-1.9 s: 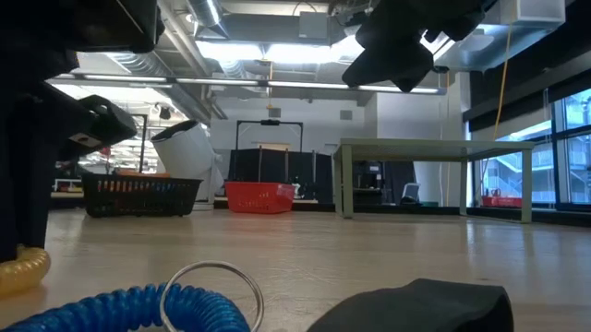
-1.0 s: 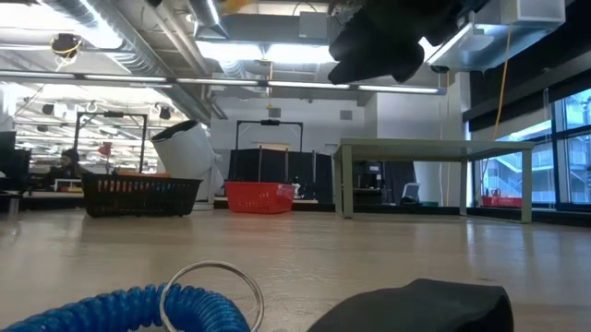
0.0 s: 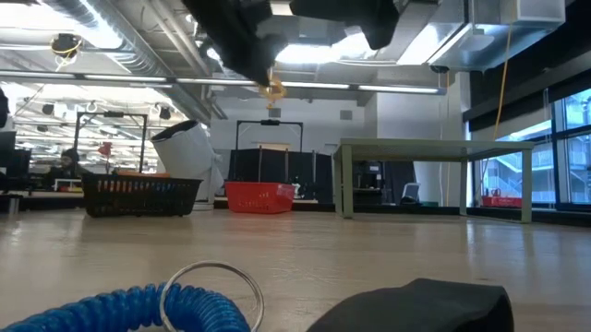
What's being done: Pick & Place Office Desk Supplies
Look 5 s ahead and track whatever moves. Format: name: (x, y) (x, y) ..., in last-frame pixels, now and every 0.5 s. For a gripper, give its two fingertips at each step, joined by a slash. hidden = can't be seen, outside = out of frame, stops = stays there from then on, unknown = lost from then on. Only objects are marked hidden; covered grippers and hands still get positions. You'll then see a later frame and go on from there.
yellow coil wristband: (272, 90) (270, 129) (268, 168) (262, 187) (256, 206) (256, 206) (256, 206) (256, 206) hidden (256, 206) (256, 206)
blue coil wristband with key ring: (134, 315) (134, 315) (134, 315) (134, 315) (134, 315) (136, 317) (138, 318) (195, 292) (233, 254) (225, 125) (249, 20)
robot's left gripper: (265, 82)/(266, 82) (266, 134)/(267, 135) (260, 156)/(265, 159) (271, 131)/(280, 133) (251, 92)/(238, 75) (263, 43)/outside (226, 252)/(135, 259) (228, 315)/outside (208, 319)/(197, 326) (220, 100)/(219, 99) outside
robot's right gripper: outside/(291, 9) outside/(291, 9) outside/(291, 9) outside/(295, 15) outside/(307, 30) outside/(313, 29) outside/(319, 31) outside/(321, 36) stops

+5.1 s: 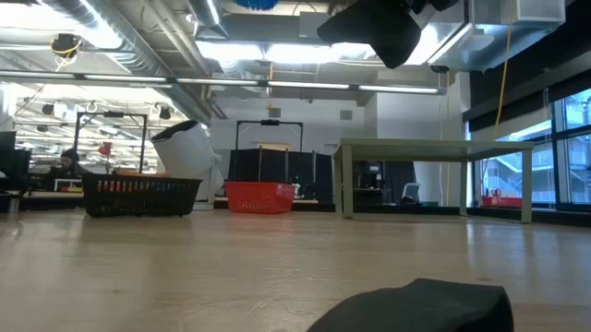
blue coil wristband with key ring: (256, 1) (268, 15) (272, 100) (256, 160) hidden hidden hidden hidden hidden hidden hidden
dark gray office tool: (417, 312) (417, 312) (417, 312) (417, 312) (417, 312) (417, 312) (417, 312) (414, 312) (397, 144) hidden hidden
robot's left gripper: outside outside (273, 82)/(273, 83) (258, 143)/(258, 143) (258, 161)/(261, 163) (263, 132)/(270, 135) (272, 42)/(275, 25) (259, 15)/outside (253, 4)/outside outside outside
robot's right gripper: outside/(321, 35) outside/(319, 37) (315, 3)/(314, 44) (314, 2)/(313, 43) (314, 1)/(312, 42) outside/(363, 34) (554, 138)/(395, 167) outside/(347, 303) (434, 209)/(418, 210) outside outside

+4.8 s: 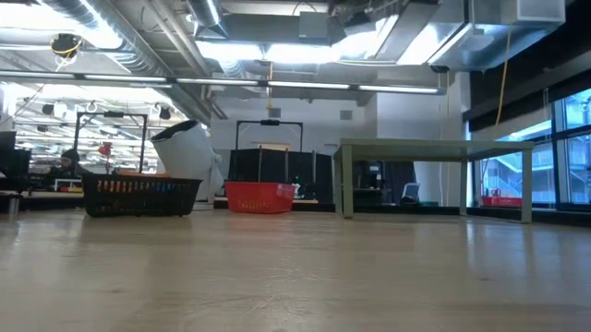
dark gray office tool: hidden hidden hidden hidden hidden (199, 97) (180, 135) (162, 174) hidden hidden hidden
robot's left gripper: outside (273, 3)/outside outside outside (275, 4)/(275, 4) (177, 108)/(177, 108) (150, 161)/(150, 161) (147, 159)/(148, 164) (212, 128)/(212, 134) (259, 162)/(257, 169) (251, 192)/(247, 198)
robot's right gripper: outside (280, 10)/(280, 11) (284, 20)/(284, 21) (282, 15)/(283, 16) (281, 3)/(295, 25) outside/(323, 26) outside/(321, 29) (309, 2)/(322, 32) (310, 4)/(323, 33) (323, 31)/(334, 53) (329, 42)/(339, 61)

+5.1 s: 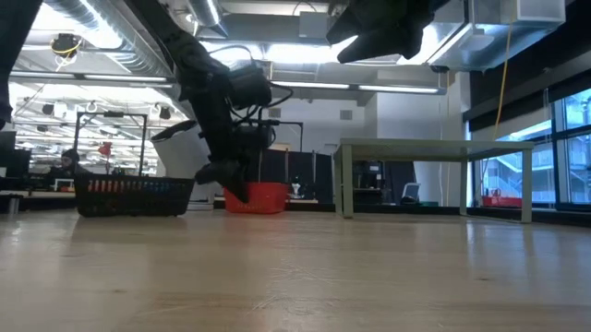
yellow coil wristband: (254, 206) (260, 189) (294, 120) (297, 90) (344, 150) (328, 207) (329, 218) (329, 218) (329, 218) (328, 217) hidden
red plastic basket: (255, 197) (261, 178) (287, 113) (291, 74) (336, 134) (329, 191) (330, 201) (330, 201) (330, 201) (332, 180) (356, 99)
robot's left gripper: (249, 196)/(246, 201) (253, 187)/(253, 187) (283, 115)/(283, 115) (269, 74)/(269, 74) (326, 137)/(326, 137) (322, 188)/(322, 189) (279, 124)/(275, 122) (207, 4)/outside outside outside outside
robot's right gripper: (329, 42)/(339, 61) (329, 42)/(339, 61) outside/(343, 20) outside outside outside/(389, 9) (363, 60)/(358, 86) (327, 168)/(335, 173) (330, 200)/(336, 201) (337, 197)/(337, 197) (368, 50)/(368, 50)

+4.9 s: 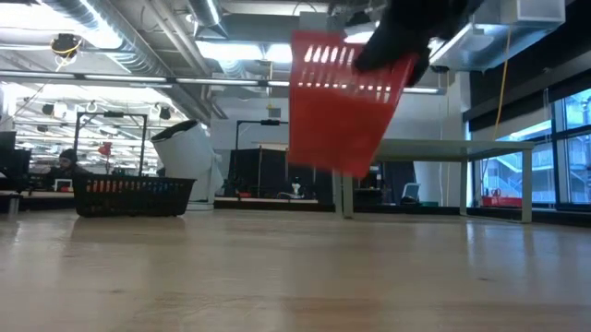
yellow coil wristband: hidden hidden (458, 111) (468, 120) (469, 125) (467, 129) (465, 132) stops
red plastic basket: (345, 101) (396, 89) (449, 95) (467, 112) (469, 117) (468, 121) (466, 124) stops
robot's left gripper: outside outside outside outside outside outside outside outside (164, 36)/(160, 29) (123, 120)/(110, 125) (89, 167)/(60, 174)
robot's right gripper: (354, 75)/(354, 76) (411, 12)/(410, 12) (453, 77)/(453, 77) (483, 108)/(483, 108) (476, 114)/(475, 114) (473, 119)/(473, 119) (466, 117)/(464, 117) (450, 84)/(452, 87) (437, 72)/(438, 77) (416, 83)/(413, 88) (421, 90)/(415, 95)

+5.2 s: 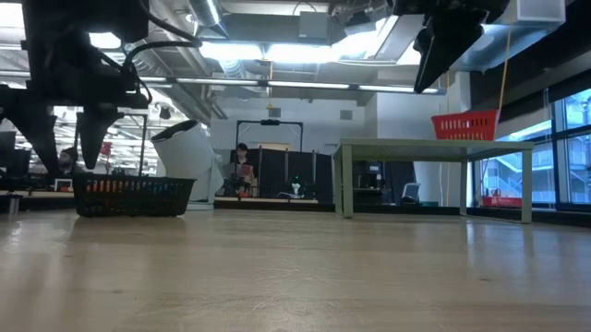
black plastic basket: (133, 196) (134, 196) (152, 186) (181, 171) (264, 187) (286, 200) (287, 202) (287, 202) (287, 202) (276, 201) (285, 122)
robot's left gripper: (90, 168)/(57, 173) (90, 180)/(59, 184) (85, 192)/(82, 192) (167, 157)/(166, 158) (271, 172)/(270, 172) (294, 170)/(291, 172) (218, 110)/(209, 110) (129, 47)/(123, 39) (125, 36)/(117, 27) stops
robot's right gripper: (423, 88)/(417, 93) (424, 81)/(417, 87) (426, 80)/(418, 87) (426, 80)/(418, 87) (423, 76)/(416, 84) (424, 72)/(417, 81) (331, 49)/(335, 64) (273, 136)/(285, 144) (264, 186)/(277, 184) (270, 196)/(273, 196) (285, 128)/(285, 129)

